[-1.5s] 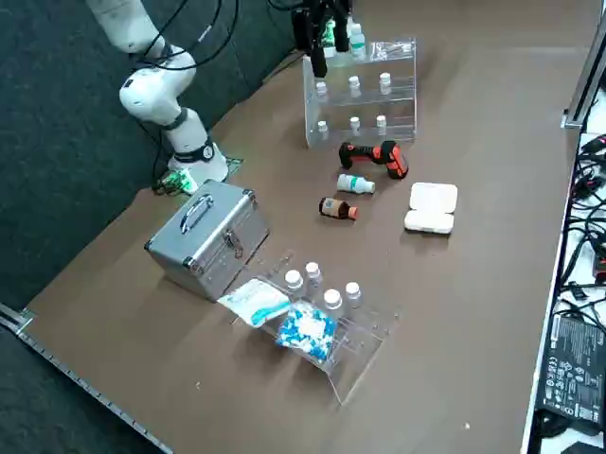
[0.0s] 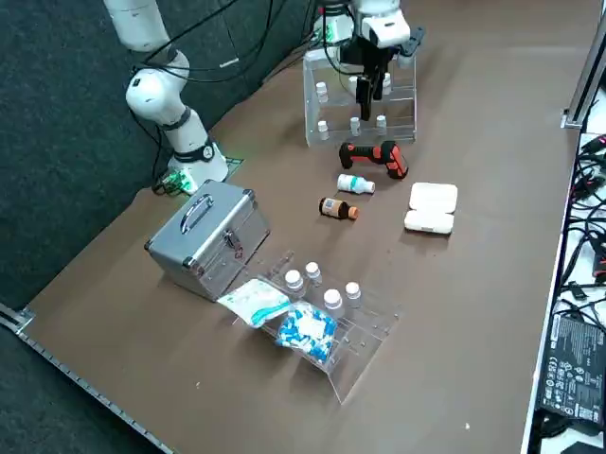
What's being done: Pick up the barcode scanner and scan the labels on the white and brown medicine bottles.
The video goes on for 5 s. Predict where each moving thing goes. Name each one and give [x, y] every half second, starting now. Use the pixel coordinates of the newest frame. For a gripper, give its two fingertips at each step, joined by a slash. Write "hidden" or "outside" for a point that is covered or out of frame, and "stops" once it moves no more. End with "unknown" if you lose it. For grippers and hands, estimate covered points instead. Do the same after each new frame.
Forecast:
red and black barcode scanner: [377, 158] [377, 158] [377, 158] [377, 158] [377, 158] [376, 149] [376, 140] [375, 131] [355, 132] [335, 132] [330, 139]
gripper: [365, 121]/[377, 102] [365, 144]/[375, 126] [364, 156]/[374, 139] [364, 162]/[373, 146] [367, 168]/[376, 152] [369, 170]/[377, 155] [378, 157]/[382, 148] [368, 144]/[373, 135] [342, 135]/[348, 126] [329, 145]/[336, 136] [322, 154]/[329, 145]

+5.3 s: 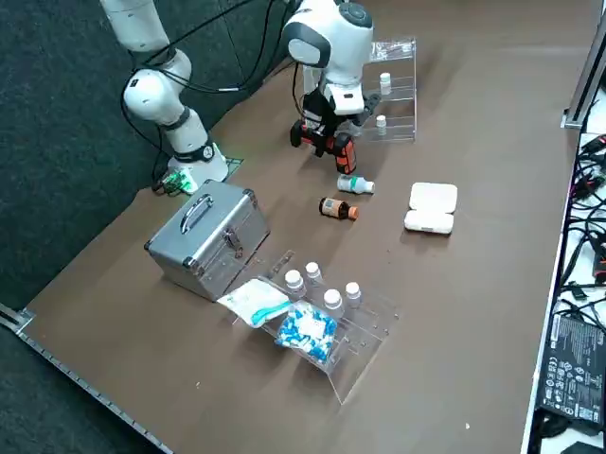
red and black barcode scanner: [326, 144] [321, 155] [316, 166] [323, 164] [337, 158] [352, 158] [367, 157] [377, 157] stops
gripper: [320, 156]/[327, 147] [317, 162]/[325, 154] [309, 180]/[316, 171] [310, 182]/[317, 173] [337, 164]/[342, 155] [364, 159]/[369, 151] [372, 167]/[376, 160] [373, 168]/[378, 160] [373, 168]/[379, 159] [378, 163]/[388, 146] [387, 139]/[397, 121]

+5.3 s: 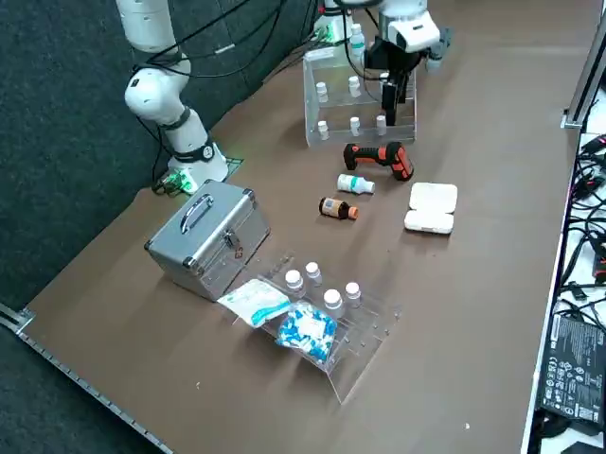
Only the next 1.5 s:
gripper: [389, 125]/[399, 104] [378, 86]/[389, 63] [358, 48]/[373, 27] [327, 52]/[346, 31]

